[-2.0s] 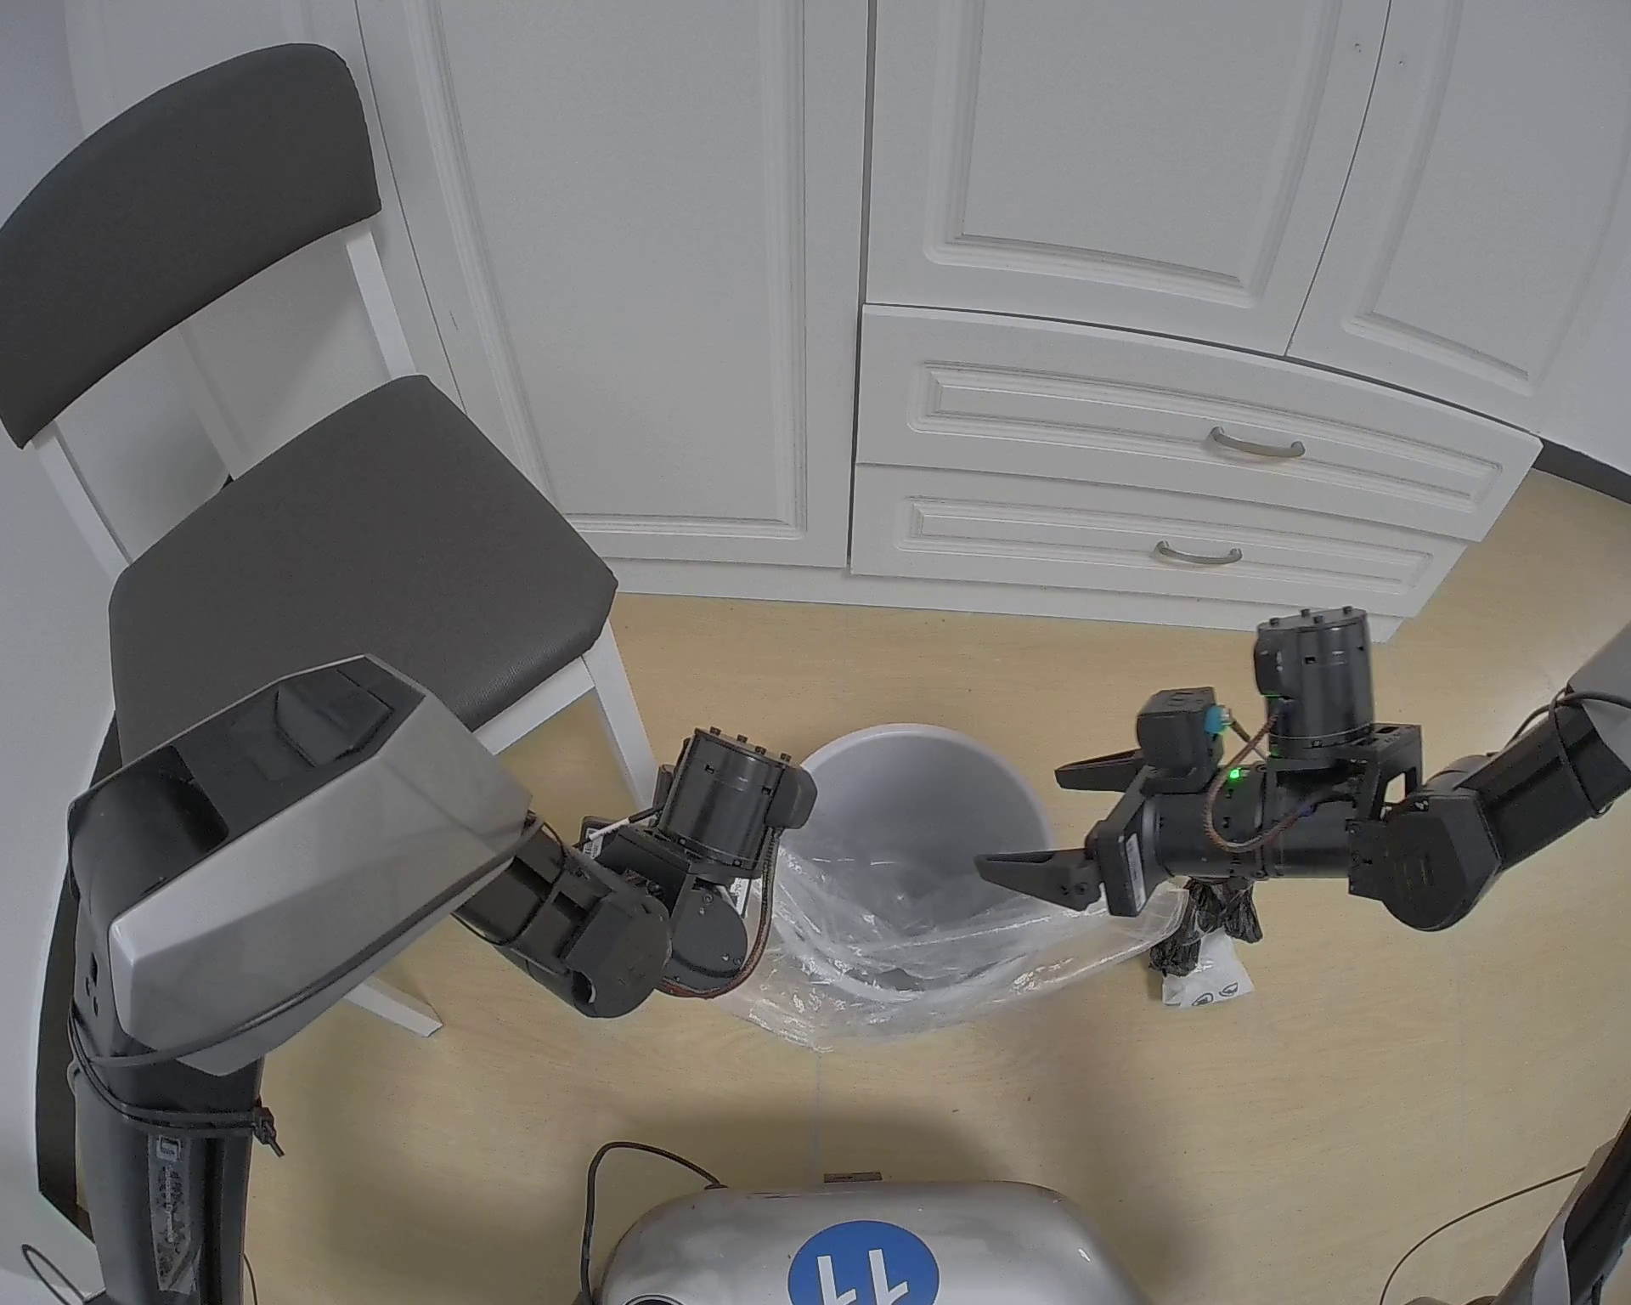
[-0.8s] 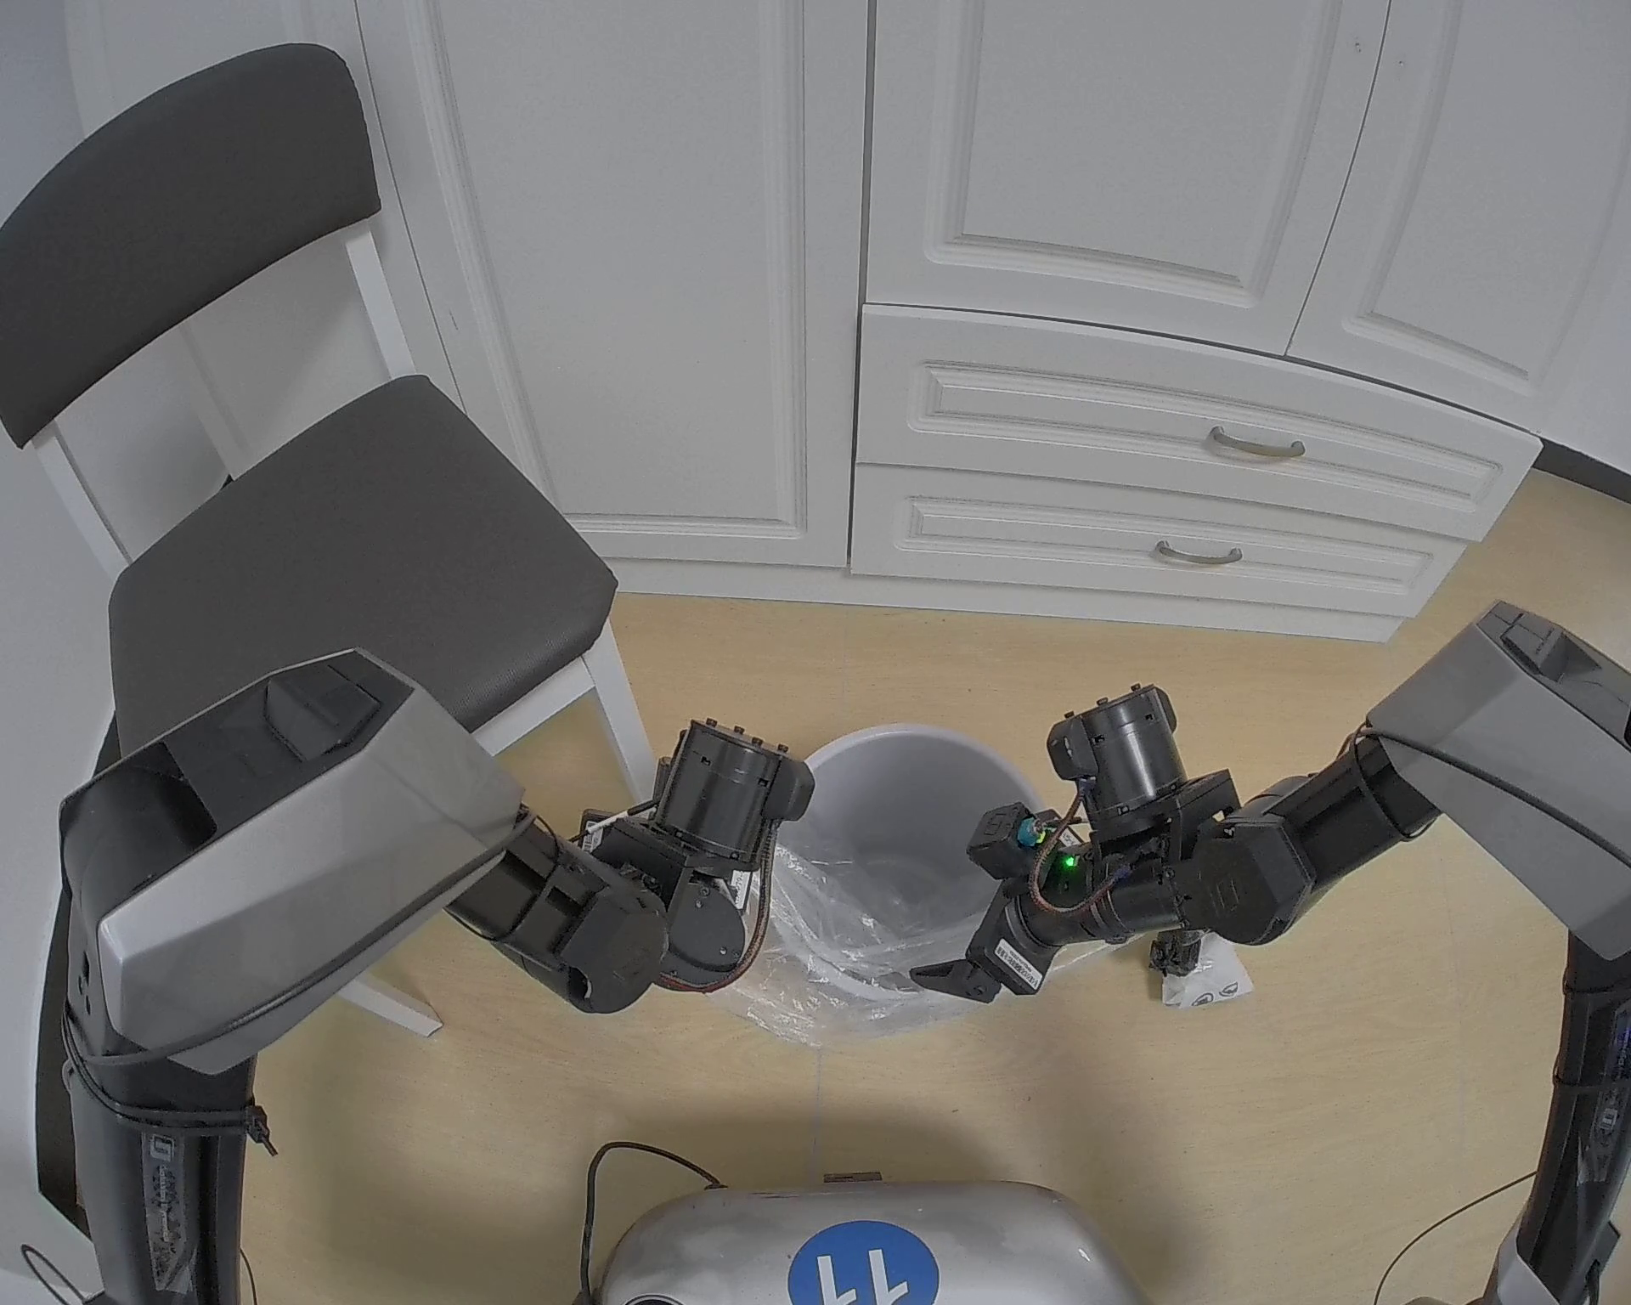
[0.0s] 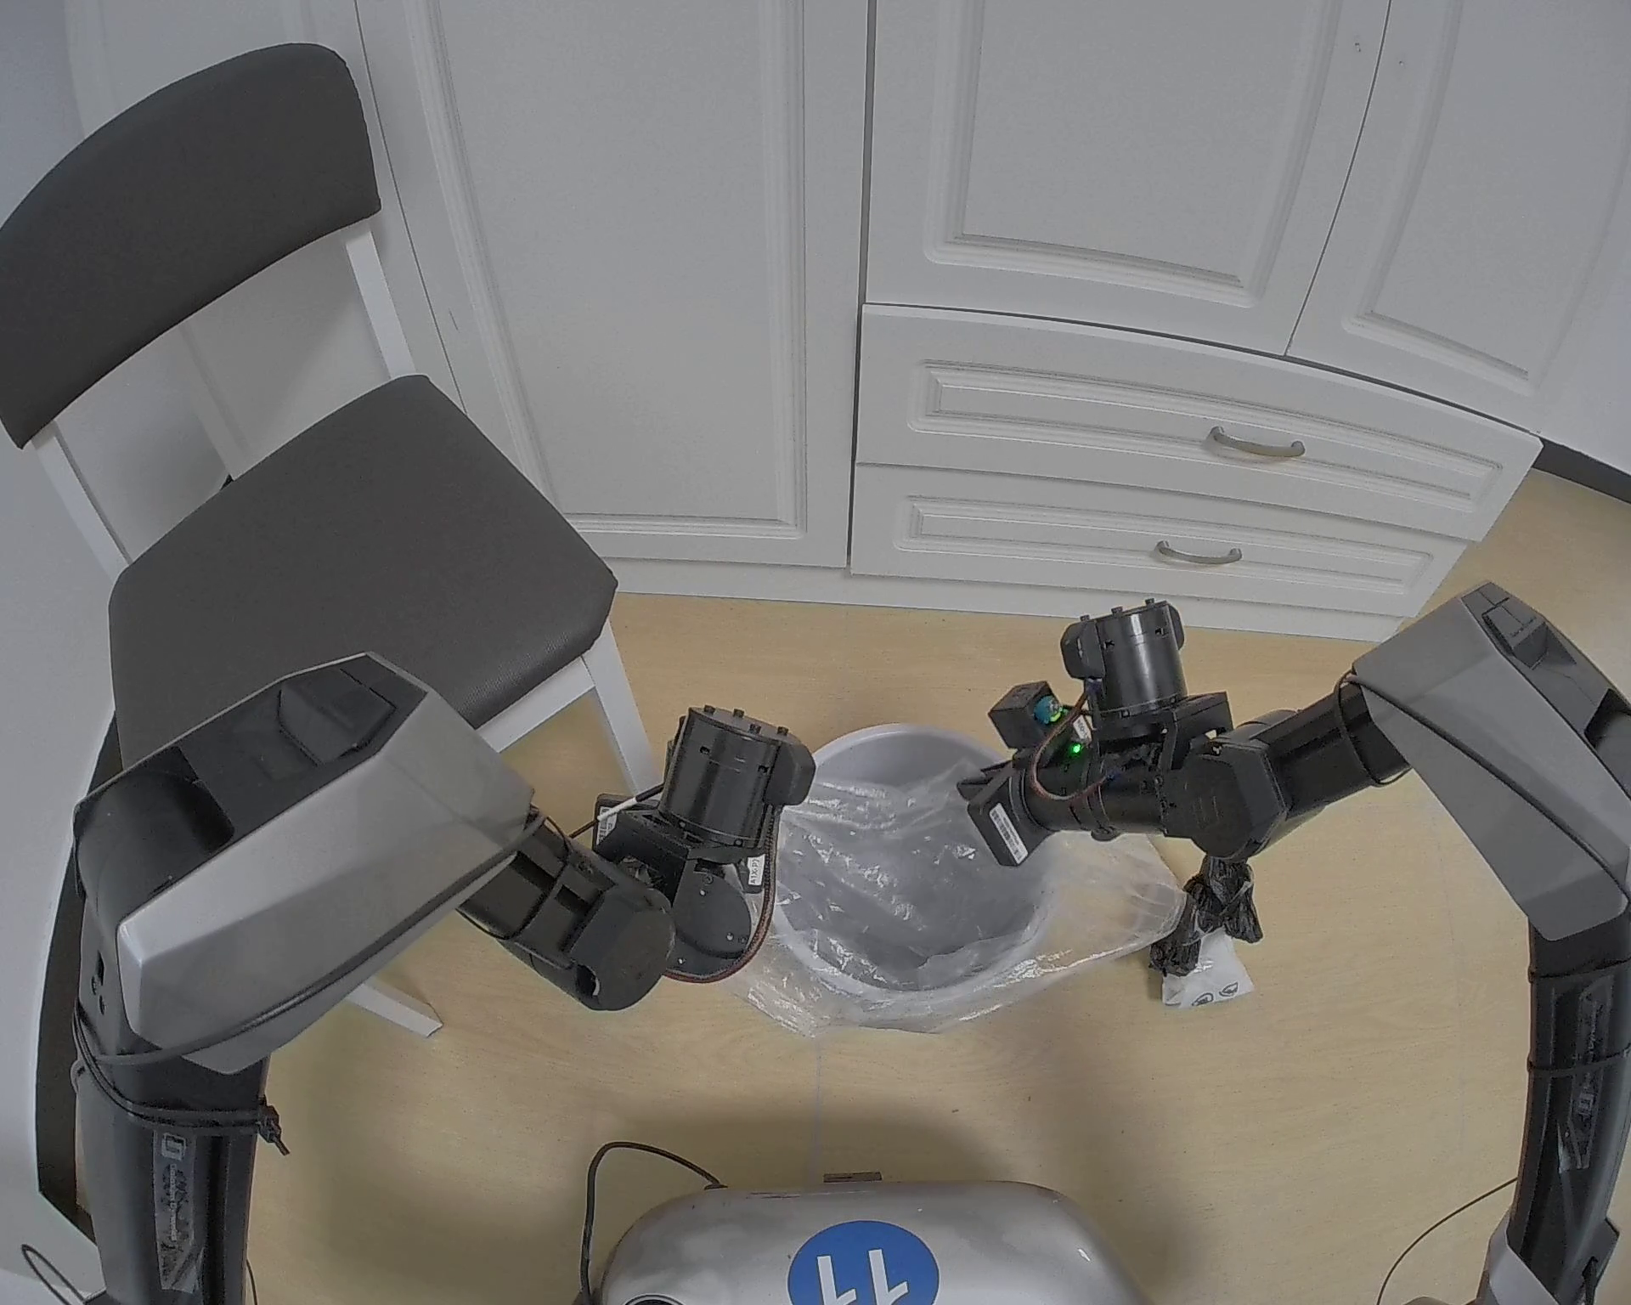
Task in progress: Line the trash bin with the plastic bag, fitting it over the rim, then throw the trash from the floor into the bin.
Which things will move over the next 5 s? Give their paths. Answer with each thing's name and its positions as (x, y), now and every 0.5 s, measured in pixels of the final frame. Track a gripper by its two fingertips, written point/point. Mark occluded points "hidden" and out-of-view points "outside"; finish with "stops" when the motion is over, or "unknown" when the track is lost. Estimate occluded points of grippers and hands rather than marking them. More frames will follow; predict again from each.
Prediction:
clear plastic bag: (922, 900) (912, 859) (905, 831) (912, 846) (922, 851) (915, 877) (913, 872) (911, 865) stops
robot's left gripper: (671, 808)/(679, 809) (694, 801)/(701, 802) (695, 767)/(702, 766) (694, 781)/(701, 781) (692, 774)/(699, 775) (631, 825)/(739, 841) (614, 816)/(746, 839) (625, 794)/(753, 807) (617, 776)/(743, 779) (629, 803)/(761, 817) (642, 788)/(769, 795)
robot's right gripper: (963, 791)/(967, 786) (951, 701)/(957, 699) (944, 649)/(950, 648) (922, 716)/(1023, 686) (995, 718)/(1108, 717) (984, 776)/(1104, 778) (934, 881)/(1063, 856) (1012, 847)/(1127, 831) (1004, 806)/(1113, 812) (1002, 764)/(1109, 781) (1001, 761)/(1107, 781)

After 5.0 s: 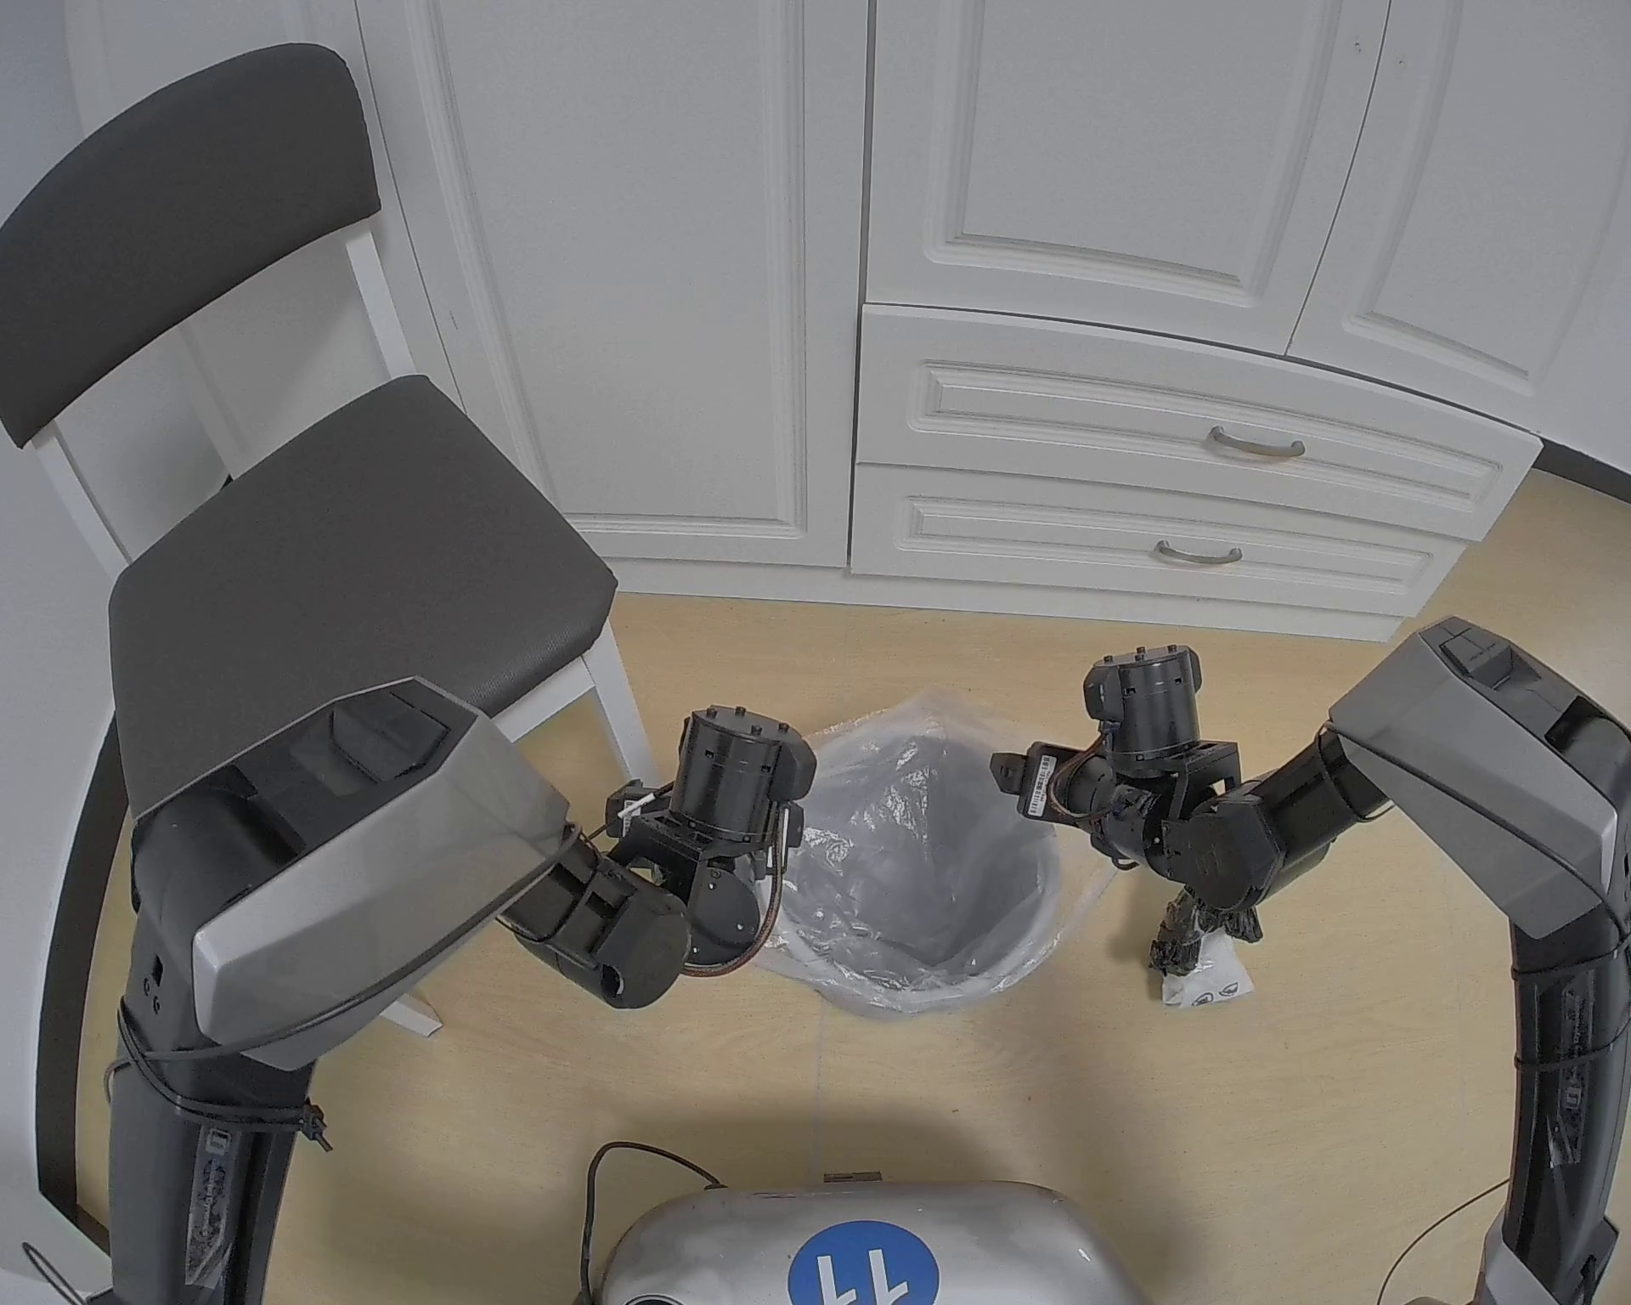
robot's left gripper: (642, 788)/(769, 795) (641, 771)/(765, 766) (636, 763)/(759, 754) (624, 776)/(749, 774) (621, 779)/(745, 780) (621, 774)/(746, 774) (627, 777)/(750, 776) (634, 764)/(754, 755) (627, 740)/(743, 720) (621, 786)/(733, 775) (605, 794)/(721, 788)
robot's right gripper: (1001, 761)/(1107, 781) (1003, 730)/(1104, 761) (1004, 705)/(1100, 744) (994, 721)/(1091, 759) (991, 722)/(1086, 763) (984, 712)/(1084, 752) (962, 733)/(1061, 773) (968, 697)/(1053, 749) (977, 676)/(1052, 731) (980, 704)/(1054, 757) (990, 689)/(1069, 740)

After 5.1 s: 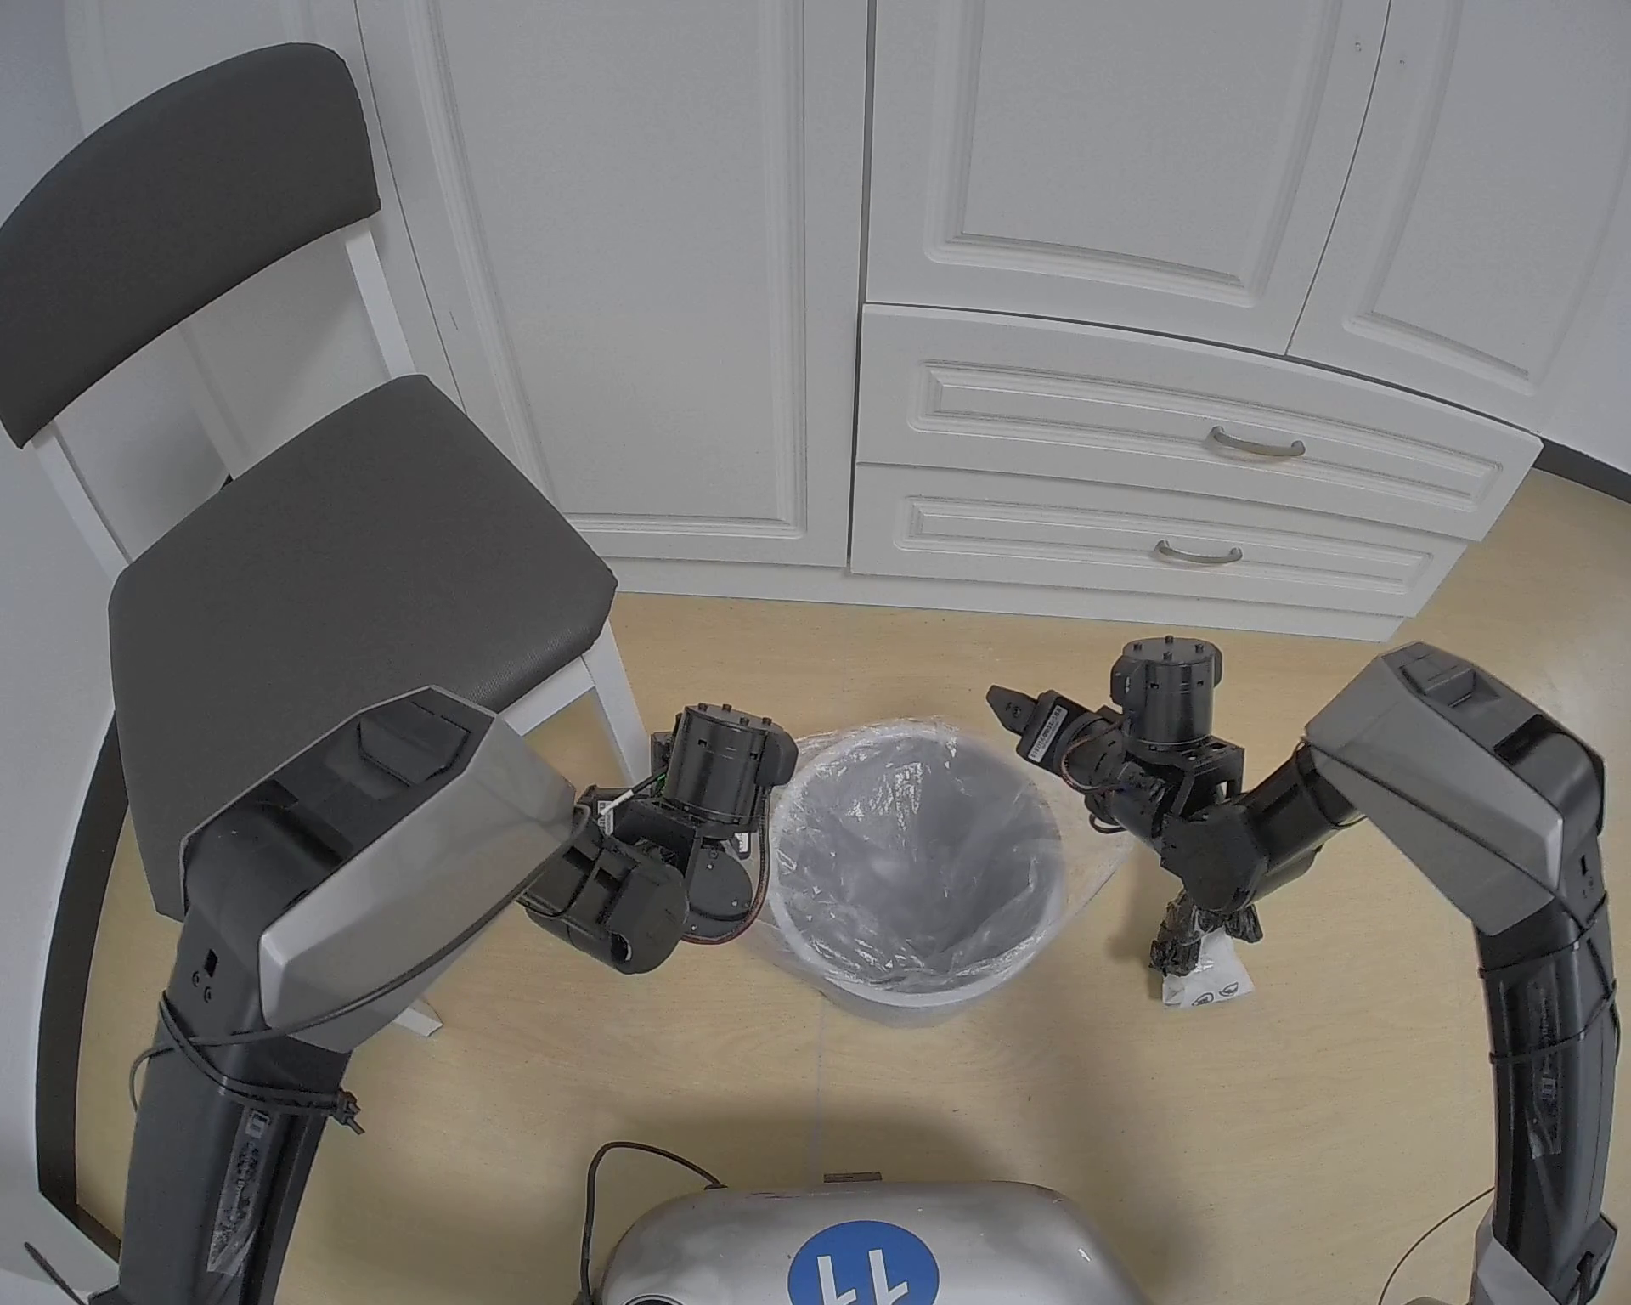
clear plastic bag: (915, 859) (915, 864) (909, 892) (905, 897) (905, 877) (905, 889) (902, 889) (892, 897) stops
robot's left gripper: (599, 792)/(718, 789) (589, 826)/(715, 842) (597, 899)/(717, 924) (586, 905)/(699, 924) (583, 881)/(694, 884) (593, 900)/(703, 906) (585, 898)/(698, 908) (580, 897)/(695, 910) (574, 900)/(689, 918) stops
robot's right gripper: (996, 697)/(1084, 739) (1087, 803)/(1187, 789) (1084, 943)/(1177, 909) (1073, 970)/(1164, 936) (1088, 895)/(1183, 884) (1071, 923)/(1165, 910) (1070, 911)/(1163, 897) (1038, 945)/(1120, 935) (1032, 960)/(1104, 953) stops

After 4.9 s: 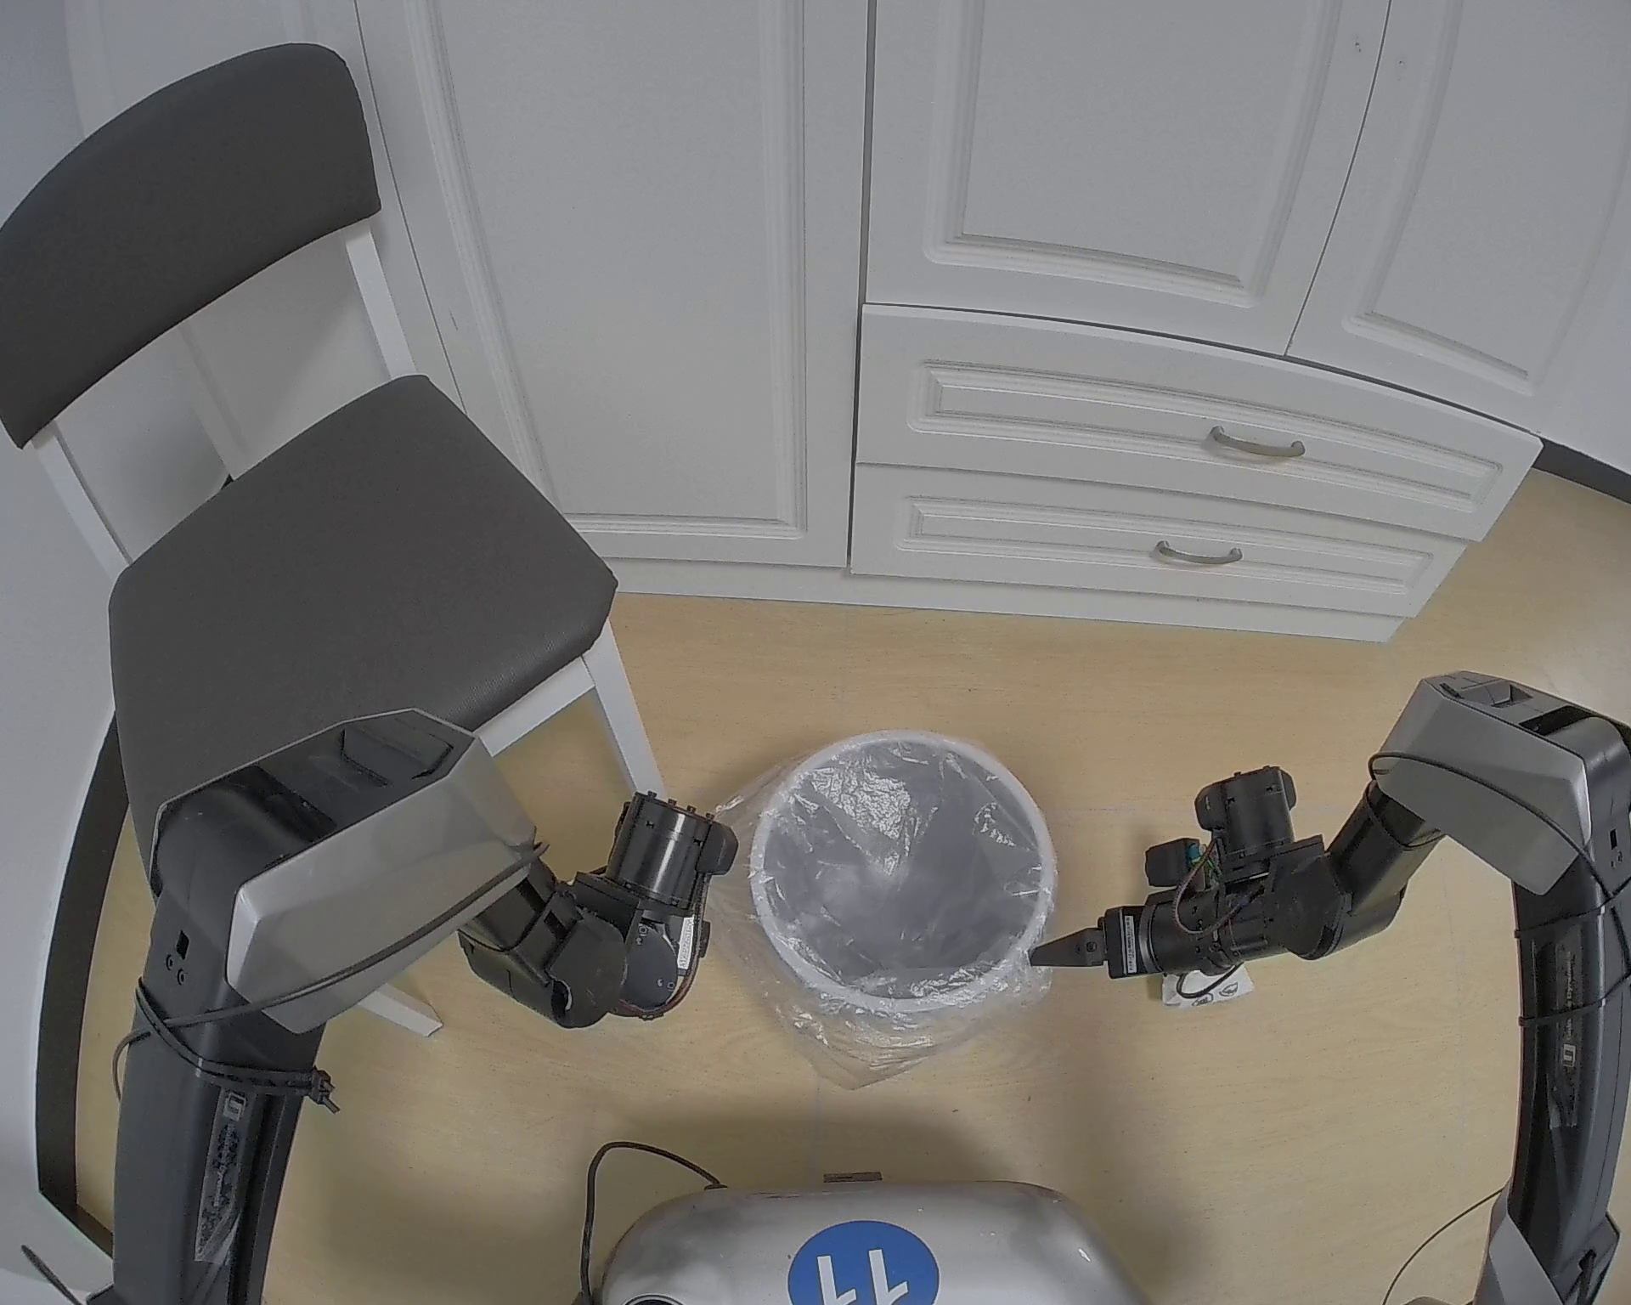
robot's left gripper: (562, 897)/(676, 919) (563, 897)/(677, 919) (562, 893)/(676, 916) (572, 868)/(688, 885) (617, 872)/(729, 876) (643, 859)/(750, 861) (641, 891)/(749, 895) (655, 883)/(765, 889) (627, 895)/(739, 906) (588, 887)/(706, 912) (555, 879)/(691, 916)
robot's right gripper: (1033, 958)/(1103, 953) (1032, 958)/(1103, 952) (1039, 952)/(1110, 947) (1076, 913)/(1155, 907) (1083, 894)/(1163, 888) (1083, 878)/(1165, 876) (1036, 877)/(1115, 889) (1041, 889)/(1120, 903) (1077, 870)/(1155, 886) (1101, 837)/(1184, 835) (1161, 801)/(1258, 761)

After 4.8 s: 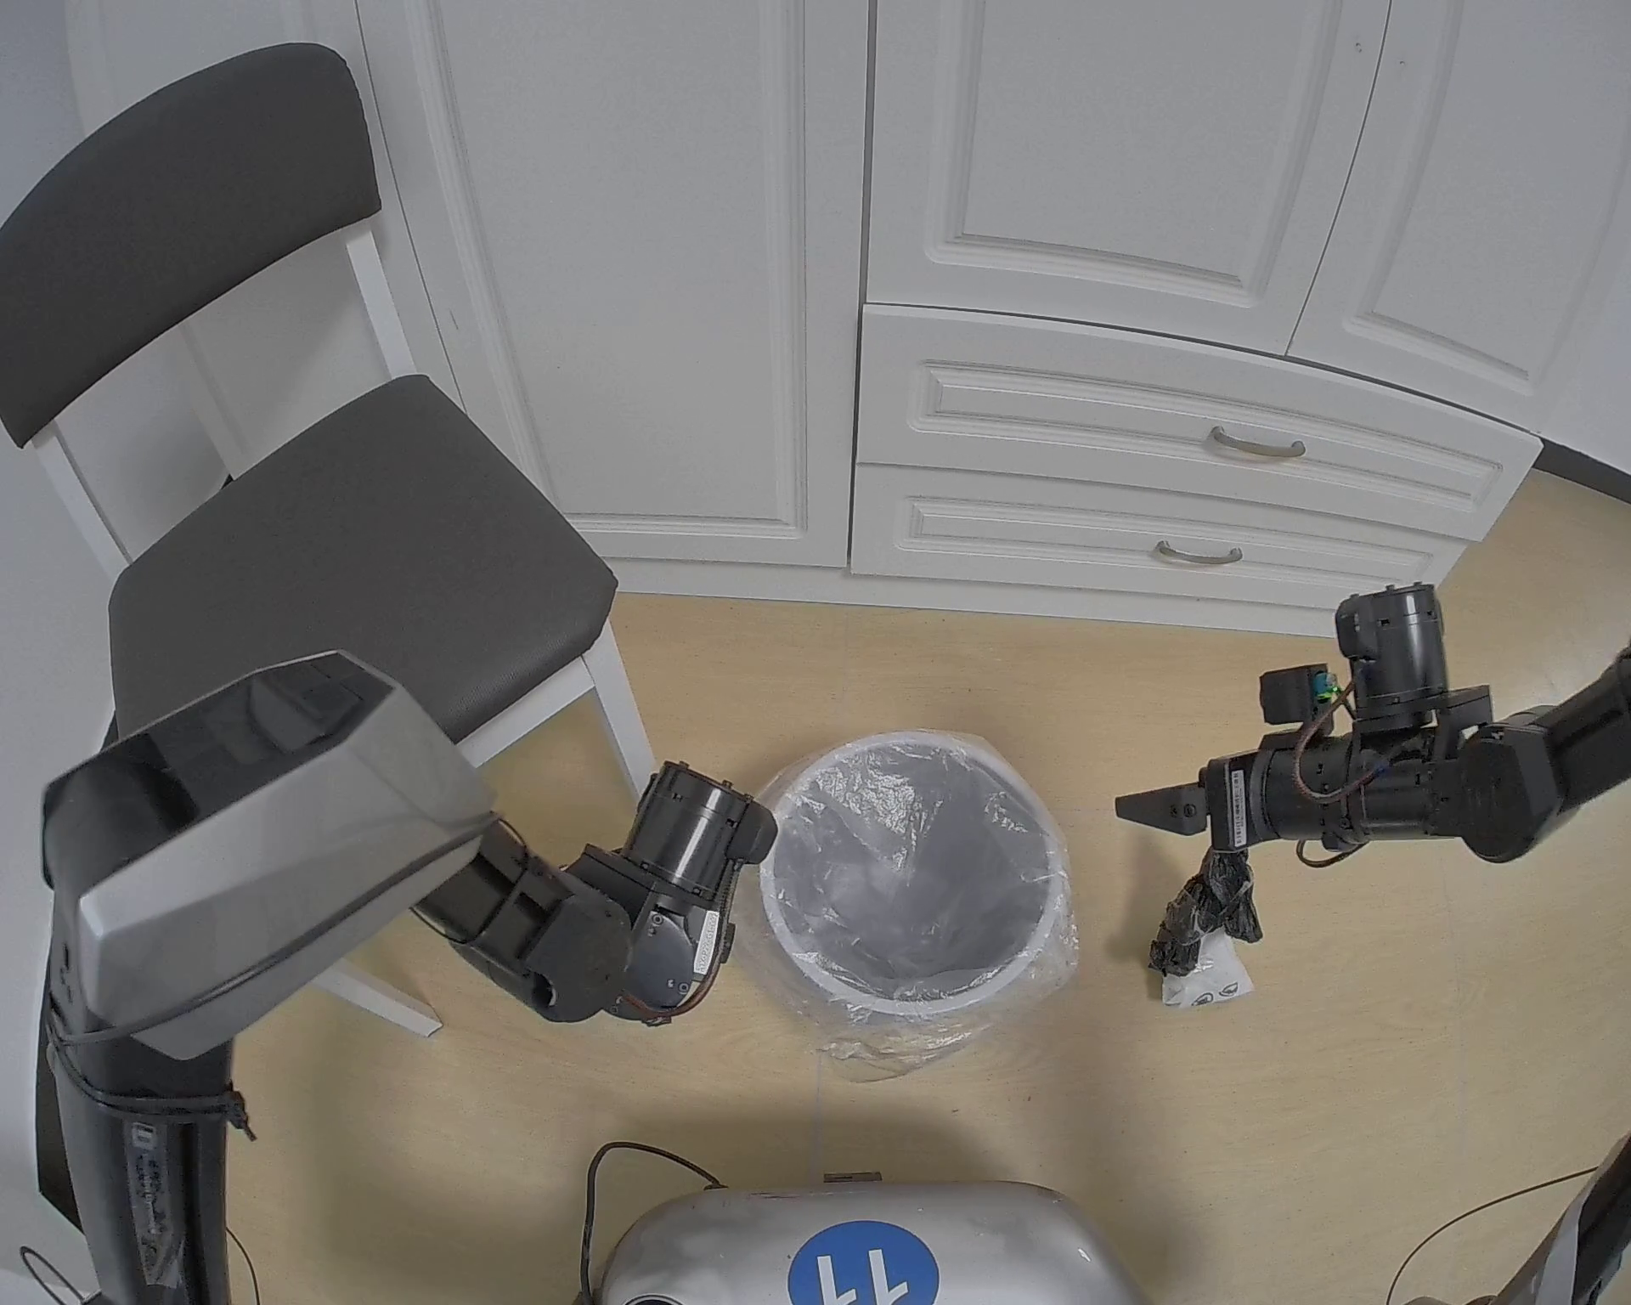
robot's left gripper: (573, 889)/(699, 921) (521, 862)/(677, 906) (426, 799)/(605, 833) (275, 725)/(436, 723) (213, 707)/(364, 709) (219, 720)/(371, 729) (262, 741)/(421, 754) (273, 741)/(436, 759) (227, 681)/(388, 694) (208, 658)/(367, 671) (185, 644)/(347, 673)
robot's right gripper: (1123, 807)/(1215, 784) (1223, 796)/(1325, 744) (1339, 756)/(1454, 705) (1366, 709)/(1491, 672) (1272, 673)/(1392, 672) (1202, 729)/(1319, 722) (1181, 849)/(1283, 841) (1196, 883)/(1283, 895) (1184, 831)/(1256, 871) (1188, 857)/(1261, 897) (1181, 873)/(1249, 909)

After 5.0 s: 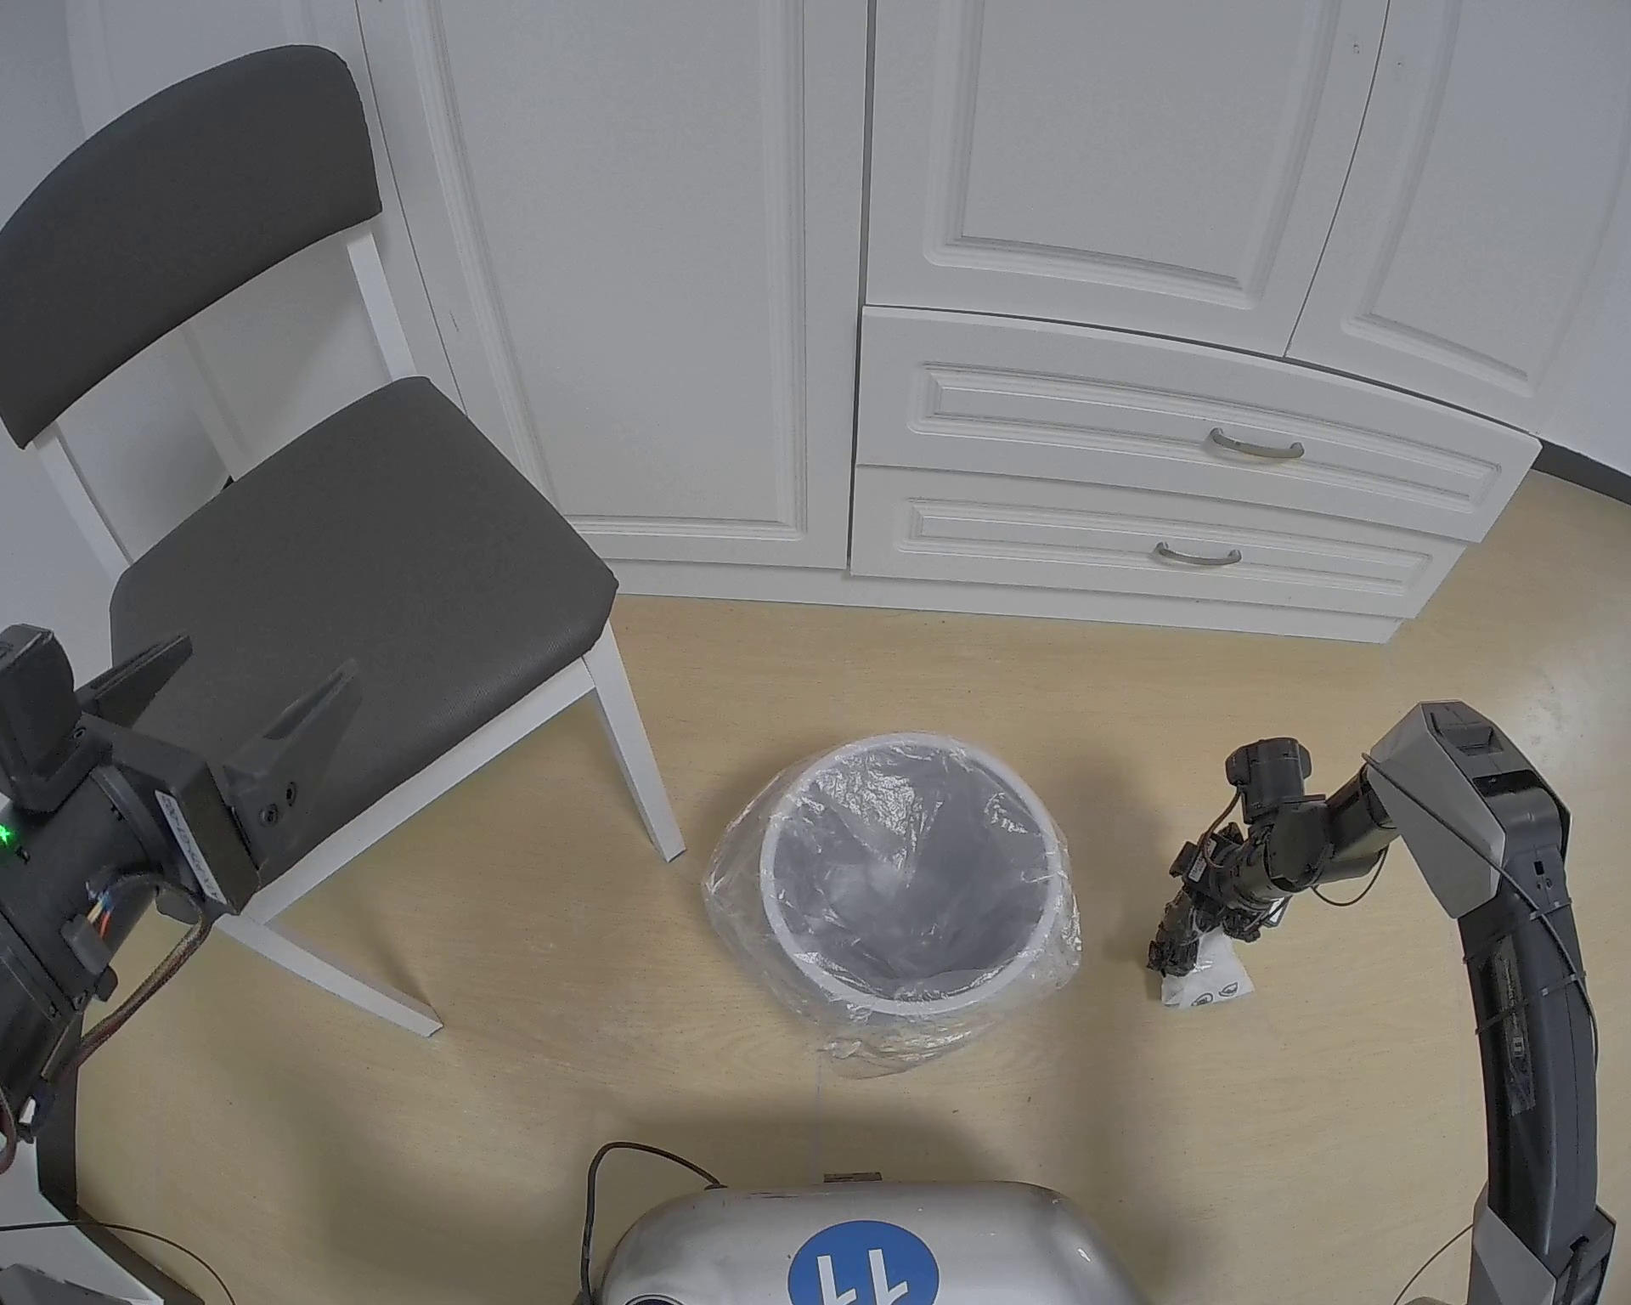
crumpled black and white wrapper: (1205, 925) (1200, 923) (1190, 915) (1157, 874) (1175, 747) (1012, 624) (846, 867) (879, 878) (900, 874) (900, 933) (892, 923)
robot's left gripper: (185, 644)/(347, 673) (143, 668)/(304, 729) (124, 694)/(285, 773) (59, 701)/(210, 783) (1, 691)/(145, 769) outside/(85, 773) outside/(58, 807) stops
robot's right gripper: (1181, 873)/(1249, 909) (1212, 890)/(1217, 893) (1201, 883)/(1207, 886) (1172, 835)/(1178, 837) (1191, 703)/(1199, 705) (1054, 586)/(1063, 590) (872, 831)/(881, 832) (905, 861)/(913, 862) (921, 841)/(930, 843) (918, 901)/(926, 902) (910, 891)/(918, 892)

